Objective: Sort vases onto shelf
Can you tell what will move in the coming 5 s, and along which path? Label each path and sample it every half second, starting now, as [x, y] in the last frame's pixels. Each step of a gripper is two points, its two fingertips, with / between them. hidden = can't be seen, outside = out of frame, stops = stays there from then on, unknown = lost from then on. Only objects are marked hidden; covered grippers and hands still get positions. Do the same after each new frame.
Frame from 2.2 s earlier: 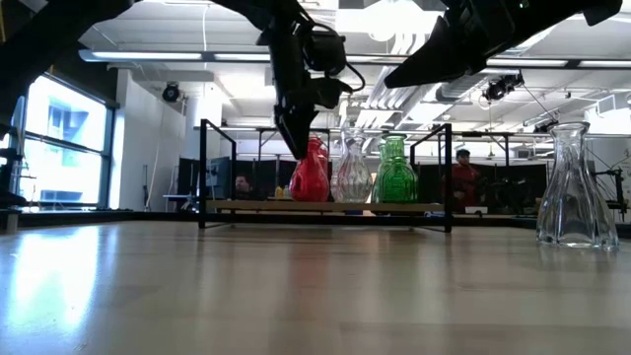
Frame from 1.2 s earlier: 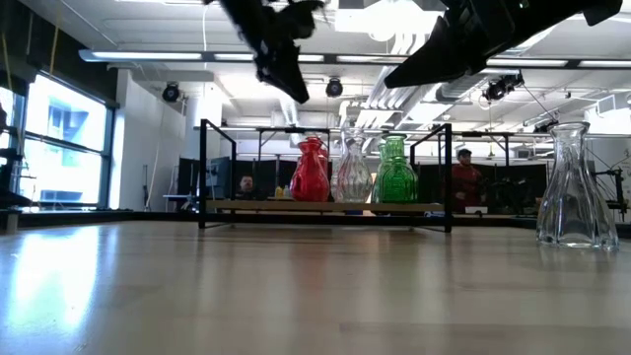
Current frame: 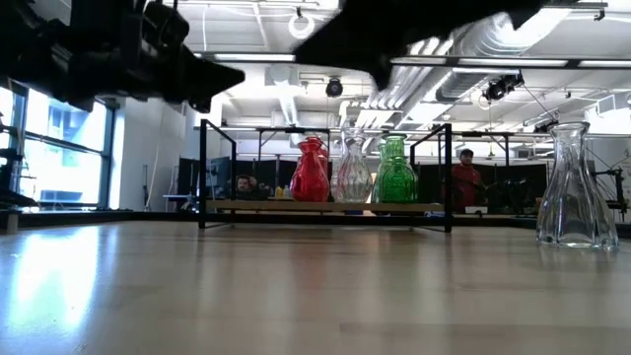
clear diamond-textured vase: hidden hidden hidden hidden hidden hidden hidden hidden hidden [16, 146] [79, 163]
robot's left gripper: [245, 75]/[245, 75] [240, 96]/[240, 95] [239, 100]/[239, 100] [238, 106]/[238, 106] [238, 115]/[238, 115] [239, 116]/[239, 116] [238, 119]/[238, 119] [238, 119]/[238, 119] [234, 95]/[234, 95] [217, 78]/[217, 78] [210, 70]/[210, 70]
robot's right gripper: [294, 58]/[295, 59] outside outside outside outside outside outside outside outside outside outside

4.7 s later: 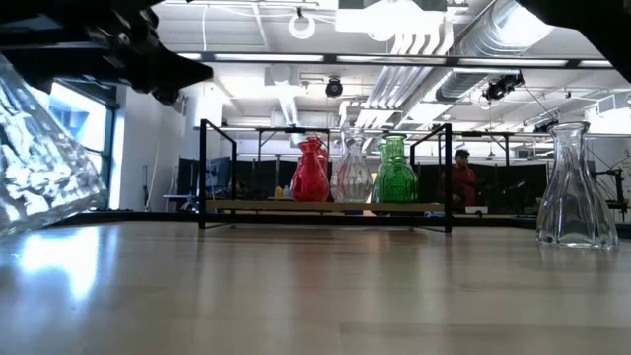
clear diamond-textured vase: [26, 156] [115, 169] [177, 176] [238, 184] [249, 185] [248, 185] [248, 185] [249, 185] [250, 185] [260, 177] [266, 138]
robot's left gripper: [213, 72]/[213, 72] [208, 68]/[208, 68] [209, 69]/[209, 69] [206, 58]/[206, 57] [212, 74]/[211, 71] [226, 75]/[228, 70] [235, 121]/[245, 118] [237, 147]/[256, 146] [252, 149]/[268, 147] [267, 144]/[272, 143] [269, 107]/[274, 104]
robot's right gripper: outside [49, 78]/[63, 80] [218, 111]/[223, 113] [236, 138]/[242, 139] [244, 151]/[254, 155] [260, 111]/[272, 112] [330, 112]/[331, 112] [345, 101]/[345, 101] stops

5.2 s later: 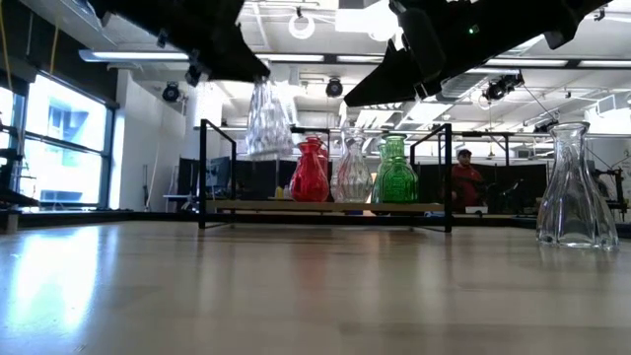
clear diamond-textured vase: [267, 115] [265, 90] [276, 128] [279, 150] [276, 156] [277, 161] [279, 166] [280, 170] stops
robot's left gripper: [264, 81]/[268, 77] [263, 51]/[268, 49] [278, 103]/[283, 102] [281, 125]/[287, 124] [281, 132]/[286, 131] [286, 135]/[290, 135] [286, 143]/[291, 143] [286, 142]/[291, 142] [284, 143]/[291, 144] [279, 143]/[289, 145] [275, 136]/[286, 138]

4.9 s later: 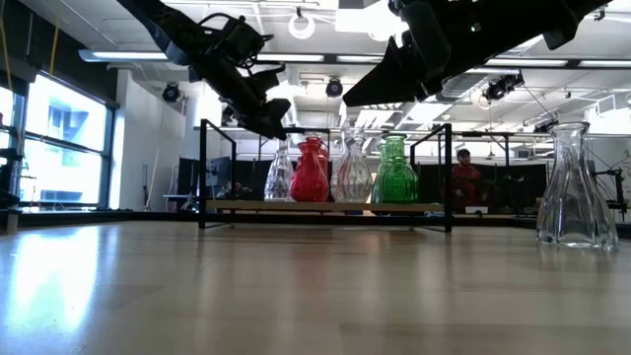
robot's left gripper: [275, 136]/[286, 138] [285, 118]/[296, 120] [302, 121]/[306, 120] [301, 138]/[301, 138] [293, 140]/[293, 140] [291, 137]/[291, 137] [291, 111]/[291, 111] [260, 75]/[260, 75] [242, 78]/[242, 78] [242, 78]/[242, 78] [239, 73]/[239, 73]
robot's right gripper: [344, 102]/[344, 102] [344, 102]/[344, 102] [343, 101]/[344, 102] [343, 101]/[344, 102] [344, 104]/[345, 105] [345, 104]/[345, 105] [347, 108]/[348, 109] [365, 80]/[365, 82] [504, 7]/[496, 25] outside outside

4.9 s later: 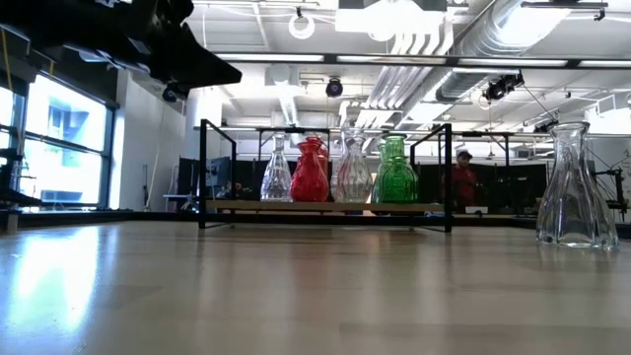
smooth clear glass vase: hidden hidden hidden [429, 99] [297, 147] [291, 166] [278, 174] [270, 178] stops
robot's left gripper: [241, 76]/[241, 76] [238, 71]/[238, 71] [238, 70]/[238, 70] [223, 46]/[223, 46] [209, 48]/[209, 48] [210, 57]/[210, 57] [205, 48]/[205, 48] [199, 42]/[199, 42] [191, 33]/[191, 33] [190, 35]/[190, 35] [220, 65]/[219, 59]
robot's right gripper: outside outside outside [452, 26]/[445, 50] [308, 113]/[305, 118] [297, 140]/[298, 141] [284, 148]/[286, 148] [266, 114]/[269, 113] [289, 89]/[289, 88] [254, 160]/[255, 159] [271, 181]/[271, 181]

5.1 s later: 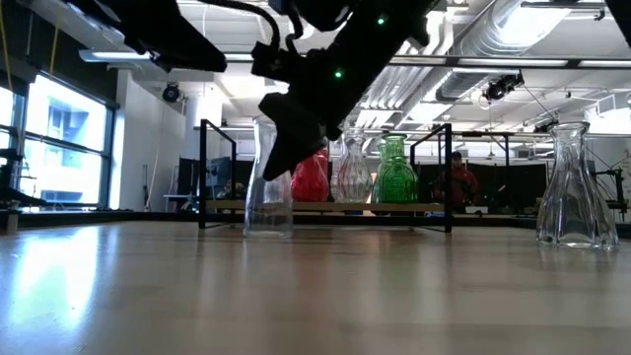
smooth clear glass vase: [269, 178] [269, 180] [269, 181] [266, 181] [263, 182] [259, 182] [245, 181] [235, 176] [244, 160] [255, 151] [268, 153]
robot's left gripper: [225, 66]/[223, 61] [215, 68]/[210, 60] [224, 70]/[219, 62] [239, 90]/[234, 82] [251, 129]/[245, 121] [267, 147]/[262, 142] [269, 146]/[264, 142] [241, 134]/[233, 129] [254, 106]/[249, 101] [257, 125]/[254, 125] [268, 124]/[266, 124]
robot's right gripper: [266, 177]/[266, 177] [242, 172]/[242, 172] [287, 161]/[287, 161] [284, 151]/[284, 151] [281, 143]/[281, 143] stops

